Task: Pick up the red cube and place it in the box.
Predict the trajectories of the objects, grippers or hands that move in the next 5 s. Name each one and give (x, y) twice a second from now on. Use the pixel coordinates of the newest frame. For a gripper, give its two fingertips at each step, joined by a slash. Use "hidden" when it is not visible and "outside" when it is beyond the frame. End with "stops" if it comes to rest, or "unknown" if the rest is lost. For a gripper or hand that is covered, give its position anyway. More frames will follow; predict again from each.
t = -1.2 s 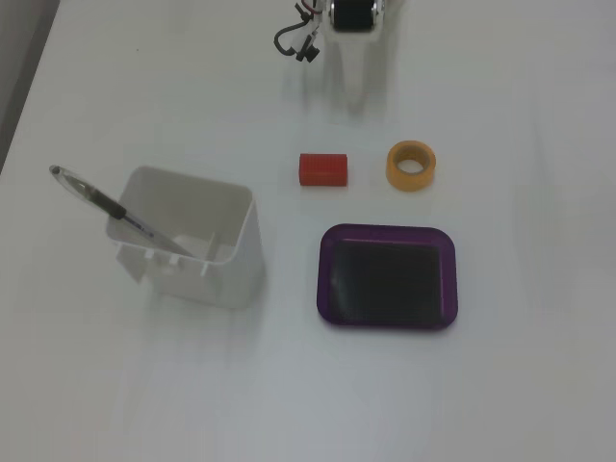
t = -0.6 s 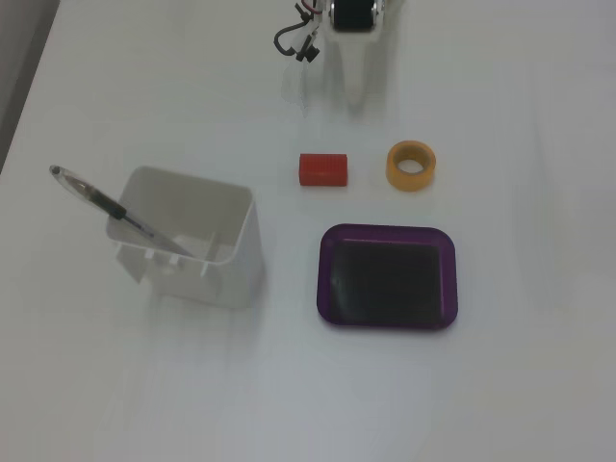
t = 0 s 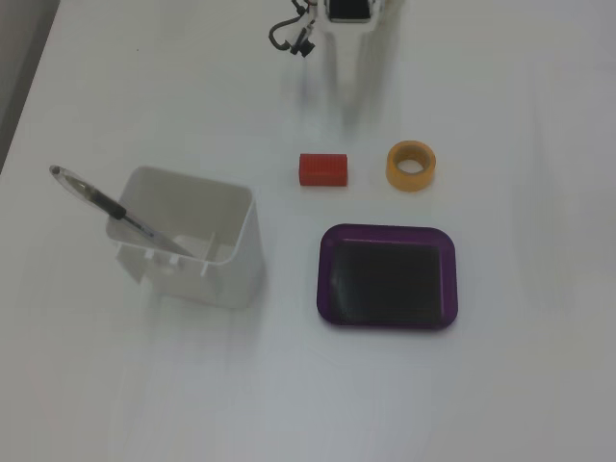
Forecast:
red cube: (323, 169) (323, 169) (323, 169) (323, 169) (335, 148) (355, 139) (361, 195) (367, 251) (366, 262) stops
gripper: (341, 93)/(340, 95) (325, 81)/(325, 88) (319, 138)/(319, 161) (320, 157)/(320, 183) (320, 158)/(320, 165) (414, 88)/(419, 92) (434, 189)/(438, 194) (362, 260)/(363, 267) (363, 257)/(364, 267) (370, 210)/(373, 225) (360, 85)/(362, 94)

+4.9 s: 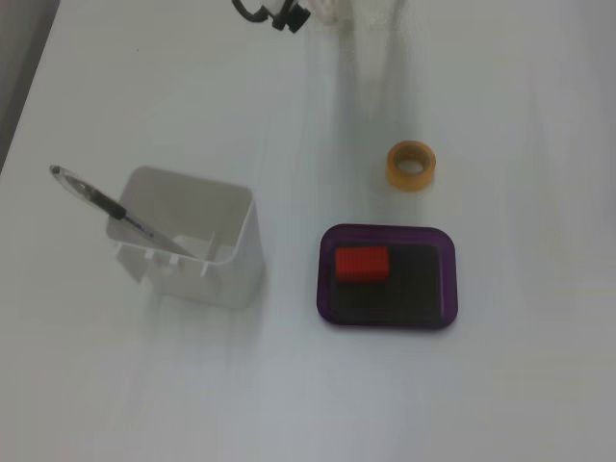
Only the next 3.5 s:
gripper: (365, 107)/(367, 116) (358, 37)/(359, 48) (354, 77)/(355, 86) (353, 101)/(354, 106) (354, 106)/(355, 111) (354, 104)/(354, 104) stops

